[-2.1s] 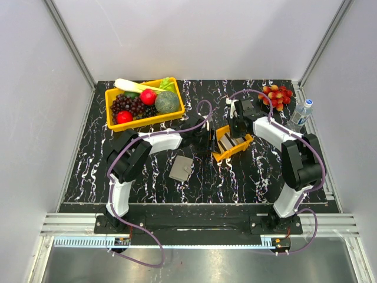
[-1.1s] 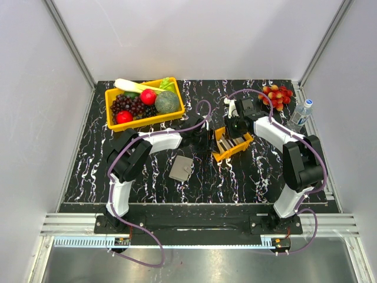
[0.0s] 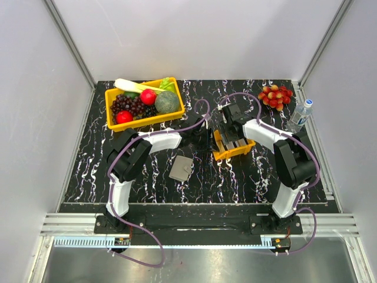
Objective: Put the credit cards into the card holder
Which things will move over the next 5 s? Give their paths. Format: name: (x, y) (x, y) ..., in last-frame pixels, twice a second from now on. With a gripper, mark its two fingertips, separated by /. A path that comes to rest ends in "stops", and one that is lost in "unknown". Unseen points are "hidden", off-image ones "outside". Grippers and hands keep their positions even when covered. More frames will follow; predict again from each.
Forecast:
small orange bin: (233, 143) (233, 143) (233, 143) (233, 144) (233, 144) (234, 145) (234, 145) (234, 145) (234, 151) (235, 163) (235, 163)
black credit card: (233, 143) (234, 143) (234, 143) (233, 143) (233, 144) (233, 144) (233, 144) (234, 145) (233, 150) (234, 161) (235, 161)
left gripper: (219, 150)/(213, 150) (219, 150)/(213, 150) (219, 150)/(213, 150) (219, 150)/(213, 150) (219, 150)/(213, 151) (219, 151)/(213, 151) (219, 151)/(213, 151) (219, 151)/(213, 151) (219, 159)/(213, 160) (220, 177)/(213, 178) (216, 170)/(210, 170)
right gripper: (225, 143)/(232, 141) (230, 141)/(235, 140) (230, 140)/(235, 139) (229, 139)/(235, 139) (227, 141)/(234, 140) (225, 143)/(233, 141) (223, 143)/(232, 142) (224, 141)/(233, 140) (230, 144)/(237, 143) (235, 151)/(242, 150) (235, 154)/(242, 153)

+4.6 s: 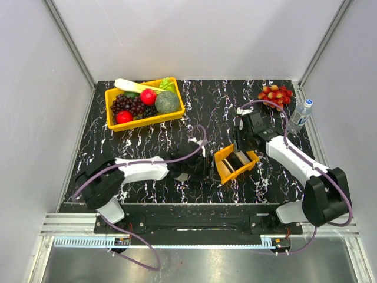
black credit card: (234, 161) (235, 161) (235, 162) (236, 161) (237, 157) (237, 157) (237, 156) (235, 155) (234, 154) (236, 150) (236, 144)
left gripper: (219, 180)/(211, 180) (216, 166)/(210, 166) (215, 156)/(210, 157) (216, 155)/(211, 156) (213, 154)/(210, 154) (215, 152)/(210, 153) (216, 151)/(210, 151) (217, 146)/(210, 147) (218, 146)/(211, 146) (220, 145)/(213, 146) (225, 143)/(219, 141)
right gripper: (236, 152)/(243, 150) (235, 155)/(241, 154) (233, 158)/(240, 156) (232, 157)/(238, 155) (234, 152)/(238, 151) (233, 151)/(238, 150) (232, 150)/(237, 149) (232, 148)/(237, 148) (230, 150)/(235, 150) (234, 145)/(238, 146) (240, 138)/(242, 140)

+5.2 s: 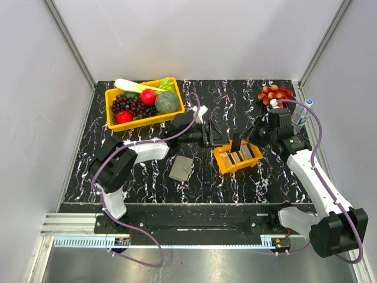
black credit card: (236, 143) (233, 141) (234, 141) (233, 143) (233, 148) (233, 154) stops
left gripper: (229, 142)/(223, 137) (232, 145)/(230, 142) (231, 145)/(230, 143) (230, 147)/(229, 145) (229, 151)/(228, 150) (228, 156)/(227, 155) (230, 156)/(228, 155) (230, 155)/(229, 154) (230, 155)/(229, 154) (232, 157)/(225, 157) (233, 158)/(225, 157)
right gripper: (240, 136)/(242, 138) (237, 136)/(238, 137) (238, 135)/(241, 138) (241, 136)/(246, 140) (238, 139)/(248, 145) (232, 141)/(246, 149) (231, 143)/(244, 151) (230, 145)/(241, 151) stops

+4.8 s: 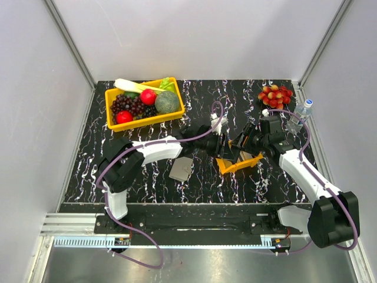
black credit card: (234, 153) (234, 153) (234, 152) (233, 150) (232, 149) (231, 157) (231, 160) (232, 161) stops

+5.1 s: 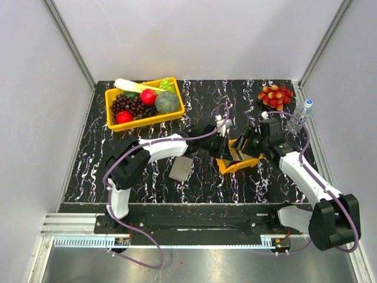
left gripper: (233, 160)/(229, 159) (231, 159)/(228, 158) (229, 158)/(227, 157) (223, 157)/(220, 157) (220, 157)/(217, 157) (217, 157)/(214, 156) (220, 156)/(212, 156) (221, 155)/(212, 155) (221, 155)/(213, 154) (220, 155)/(214, 154) (220, 155)/(216, 154)

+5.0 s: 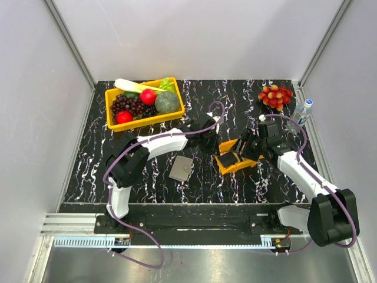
black credit card: hidden (232, 159) (233, 160) (236, 162) (235, 160) (228, 146) (214, 131) (217, 128) (219, 129) (219, 134) (217, 145)
left gripper: (220, 155)/(216, 154) (223, 155)/(220, 155) (225, 157)/(223, 157) (228, 160)/(225, 159) (228, 159)/(226, 158) (224, 146)/(222, 144) (209, 135)/(208, 134) (211, 134)/(210, 132) (213, 134)/(212, 132) (207, 142)/(204, 140) (189, 161)/(182, 162)
right gripper: (230, 150)/(240, 155) (230, 150)/(240, 155) (230, 150)/(240, 155) (230, 150)/(240, 155) (231, 148)/(241, 154) (233, 140)/(244, 148) (226, 135)/(237, 145) (221, 132)/(229, 139) (221, 129)/(225, 133) (221, 132)/(223, 135) (218, 143)/(221, 145)

